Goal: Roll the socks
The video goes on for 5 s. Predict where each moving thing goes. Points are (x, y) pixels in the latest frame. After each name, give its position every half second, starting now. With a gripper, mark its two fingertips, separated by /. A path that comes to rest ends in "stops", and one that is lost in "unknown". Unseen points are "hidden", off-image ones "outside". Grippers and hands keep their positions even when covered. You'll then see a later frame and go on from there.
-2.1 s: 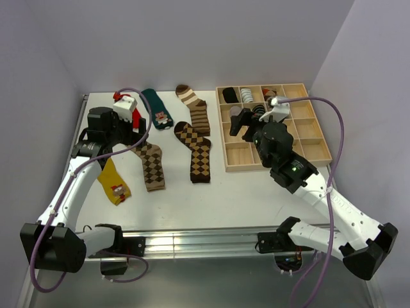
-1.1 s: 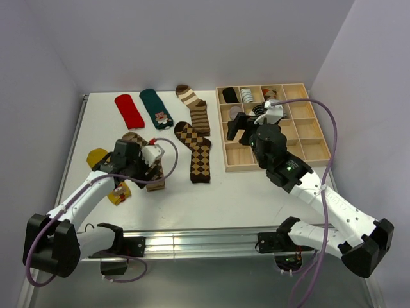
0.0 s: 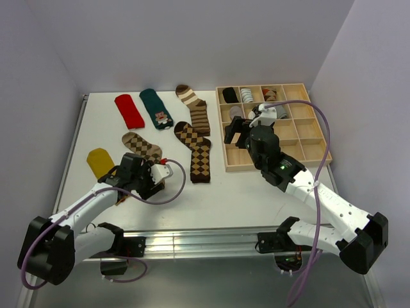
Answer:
light brown argyle sock: (148, 160) (148, 160) (149, 160) (157, 168) (158, 173) (156, 175) (156, 174) (155, 174) (155, 172) (156, 169) (158, 166)
robot's left gripper: (149, 177)/(155, 191) (151, 180)/(155, 190) (156, 186)/(156, 186) (161, 192)/(161, 192) (158, 201)/(158, 201) (157, 203)/(157, 203) (158, 201)/(158, 201) (158, 201)/(158, 201) (159, 197)/(160, 199) (150, 172)/(154, 179) (150, 176)/(156, 189)
robot's right gripper: (227, 126)/(248, 129) (227, 127)/(248, 129) (224, 132)/(242, 132) (202, 162)/(215, 155) (177, 195)/(186, 183) (164, 204)/(173, 191) (161, 206)/(170, 192) (161, 200)/(166, 193) (163, 196)/(163, 196) (167, 197)/(167, 197) (164, 193)/(164, 193)

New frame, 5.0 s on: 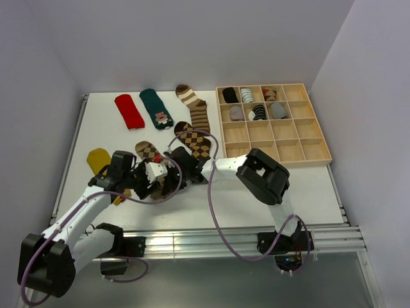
robot's left gripper: (150, 176)/(156, 190) (155, 177)/(159, 193) (158, 180)/(160, 195) (163, 182)/(165, 197) (167, 181)/(169, 194) (169, 185)/(169, 188) (166, 189)/(166, 191) (163, 192)/(163, 193) stops
robot's right gripper: (164, 193)/(164, 193) (165, 193)/(165, 193) (167, 190)/(167, 190) (172, 186)/(172, 186) (172, 186)/(172, 186) (173, 186)/(173, 186) (179, 183)/(187, 183) (182, 188)/(190, 185) (175, 195)/(183, 188) (167, 195)/(175, 188) (166, 195)/(168, 193)

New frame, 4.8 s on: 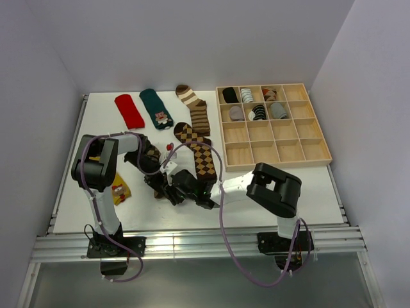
robot's left gripper: (165, 194)/(165, 194) (162, 184)/(165, 187) (144, 158)/(151, 165) (154, 174)/(160, 188) (162, 179)/(165, 195) (165, 182)/(166, 190) (170, 193)/(170, 193) (165, 194)/(165, 194) (160, 196)/(160, 196) stops
robot's right gripper: (165, 196)/(171, 190) (166, 195)/(166, 195) (169, 196)/(169, 196) (172, 186)/(172, 186) (172, 188)/(172, 188) (173, 188)/(173, 188) (176, 185)/(183, 185) (189, 174)/(196, 173) (171, 188)/(178, 182) (159, 197)/(166, 187) (158, 201)/(164, 191)

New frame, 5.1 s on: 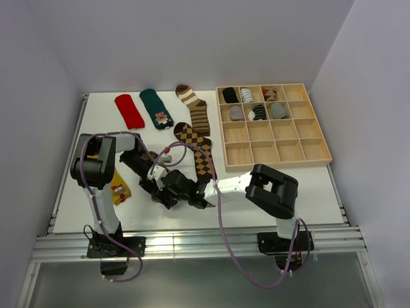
light brown argyle sock: (158, 176) (158, 175) (158, 173) (159, 176) (161, 175) (163, 172) (164, 171) (165, 170) (168, 172) (170, 174) (169, 180)
robot's left gripper: (160, 197)/(160, 197) (160, 195)/(160, 196) (158, 182)/(158, 183) (143, 164)/(145, 166) (154, 179)/(156, 187) (163, 183)/(165, 196) (169, 185)/(170, 195) (172, 189)/(172, 189) (173, 190)/(173, 190) (170, 190)/(170, 190) (168, 197)/(168, 197)
robot's right gripper: (158, 201)/(164, 192) (162, 196)/(162, 196) (162, 188)/(162, 188) (164, 195)/(164, 195) (165, 193)/(166, 192) (171, 190)/(172, 190) (173, 190)/(173, 190) (173, 189)/(177, 189) (181, 185)/(190, 184) (186, 180)/(195, 175) (177, 193)/(187, 183)

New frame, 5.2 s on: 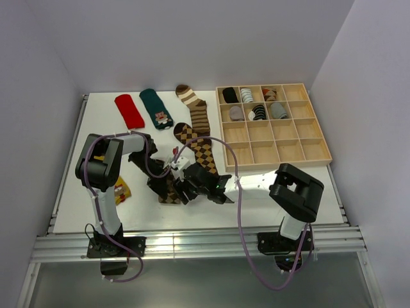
light brown argyle sock: (168, 183) (166, 183) (164, 183) (163, 182) (162, 182) (160, 186) (163, 175) (164, 172) (164, 170) (166, 172) (167, 177)
robot's left gripper: (167, 198)/(167, 198) (167, 198)/(167, 198) (165, 199)/(165, 199) (163, 186)/(164, 187) (154, 178)/(156, 181) (147, 172)/(153, 180) (156, 181)/(160, 192) (161, 181)/(164, 195) (166, 178)/(169, 189) (171, 184)/(171, 185) (170, 190)/(170, 191)
robot's right gripper: (176, 195)/(185, 185) (171, 204)/(179, 192) (169, 202)/(171, 198) (169, 195)/(170, 193) (167, 196)/(169, 195) (167, 200)/(169, 199) (172, 188)/(174, 187) (171, 188)/(173, 188) (172, 187)/(174, 187) (174, 186)/(179, 185) (189, 174)/(199, 172)

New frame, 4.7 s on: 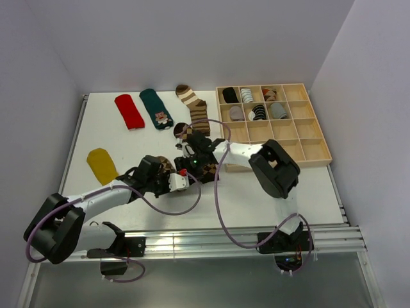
light brown argyle sock: (167, 173) (167, 178) (164, 179) (161, 182) (160, 183) (159, 180) (160, 179) (162, 179) (164, 182) (160, 181) (158, 178)
robot's left gripper: (173, 187)/(173, 187) (168, 189)/(168, 189) (166, 189)/(165, 189) (164, 195)/(163, 195) (163, 195)/(163, 195) (162, 187)/(162, 189) (153, 170)/(153, 172) (161, 170)/(163, 172) (166, 170)/(167, 171) (166, 163)/(169, 166) (149, 141)/(155, 145)
robot's right gripper: (178, 187)/(186, 185) (194, 171)/(204, 169) (177, 188)/(186, 178) (164, 197)/(172, 184) (164, 199)/(169, 189) (165, 193)/(166, 190) (164, 191)/(166, 189) (165, 193)/(166, 190) (165, 195)/(166, 193) (159, 192)/(160, 191) (158, 191)/(159, 190)

